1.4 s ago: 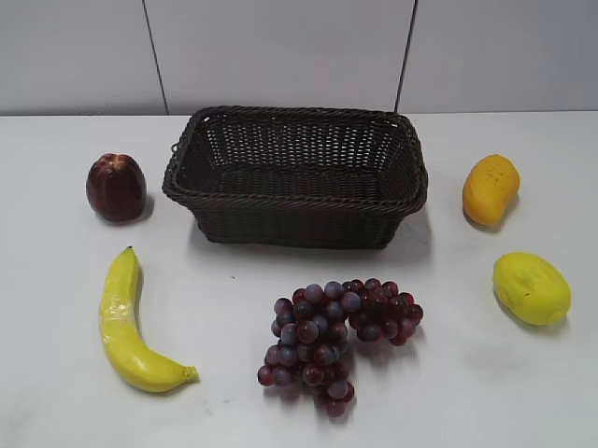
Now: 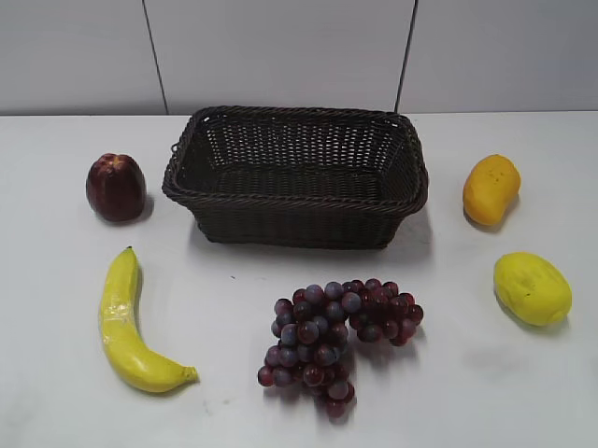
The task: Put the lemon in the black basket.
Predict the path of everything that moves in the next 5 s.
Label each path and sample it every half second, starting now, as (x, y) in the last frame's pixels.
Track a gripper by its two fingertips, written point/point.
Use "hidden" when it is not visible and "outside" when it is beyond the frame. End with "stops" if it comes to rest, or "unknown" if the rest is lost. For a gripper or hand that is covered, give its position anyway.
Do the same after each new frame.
yellow lemon: (532, 288) (532, 288) (533, 288) (533, 285) (522, 234) (474, 120) (364, 99) (279, 143) (250, 165) stops
robot's right gripper: outside (548, 266)/outside (527, 294)/(572, 279) (519, 303)/(561, 292) (522, 264)/(564, 253) (455, 130)/(495, 115) (347, 110)/(379, 87) (269, 165)/(292, 135) (248, 193)/(264, 161) (243, 197)/(260, 166) (239, 183)/(260, 146)

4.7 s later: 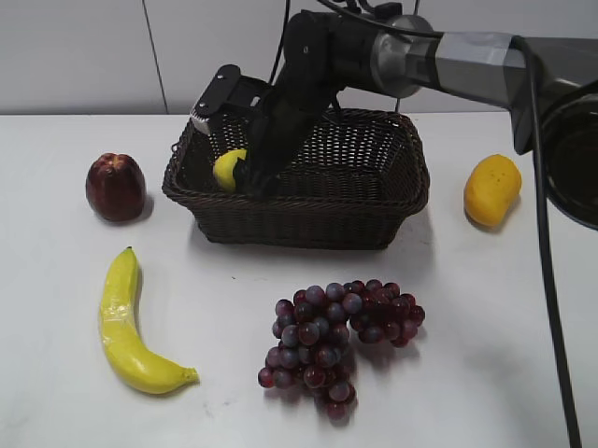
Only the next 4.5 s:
yellow lemon: (245, 173) (247, 166) (248, 162) stops
robot's right gripper: (243, 197)/(261, 165) (240, 180)/(262, 141) (306, 104)/(340, 79) (499, 40)/(550, 32) (595, 71)/outside outside outside outside outside outside

